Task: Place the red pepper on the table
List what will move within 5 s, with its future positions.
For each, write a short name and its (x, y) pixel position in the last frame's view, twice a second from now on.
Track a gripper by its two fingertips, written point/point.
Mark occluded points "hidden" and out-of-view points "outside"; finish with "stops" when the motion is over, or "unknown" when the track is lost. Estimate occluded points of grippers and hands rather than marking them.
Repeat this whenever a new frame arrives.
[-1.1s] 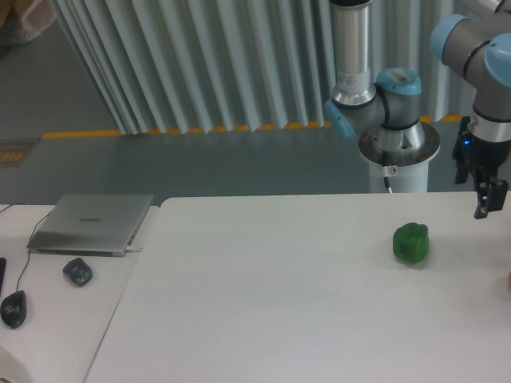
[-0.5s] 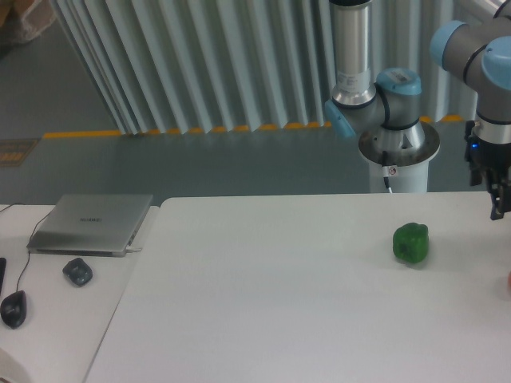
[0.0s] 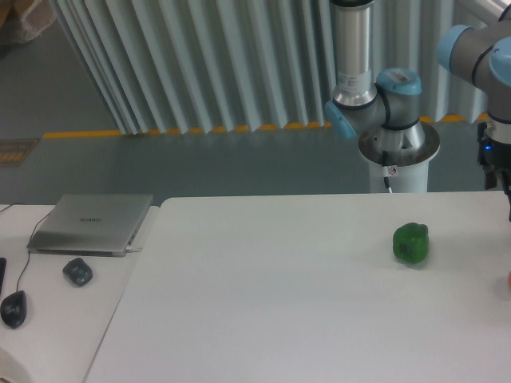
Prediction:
gripper: outside/(491, 188) outside outside outside outside outside outside outside outside outside outside

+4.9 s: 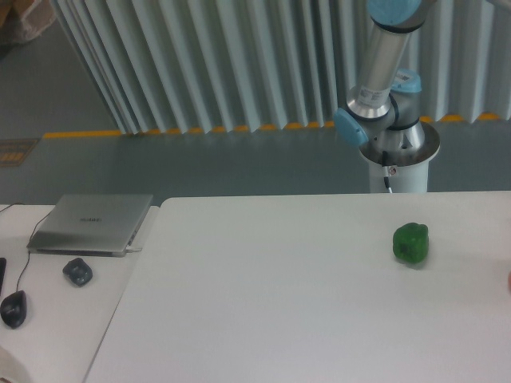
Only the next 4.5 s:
red bell pepper: hidden hidden (492, 242) (470, 261) (462, 280) (461, 288) (460, 294) (458, 303) (470, 323) (470, 323)
gripper: outside outside (496, 245)/(489, 239) (475, 262)/(468, 257) (467, 283)/(460, 278) (463, 293)/(456, 287) (469, 294)/(459, 285) (480, 300)/(446, 272) (479, 296)/(445, 268) (465, 257)/(435, 227)

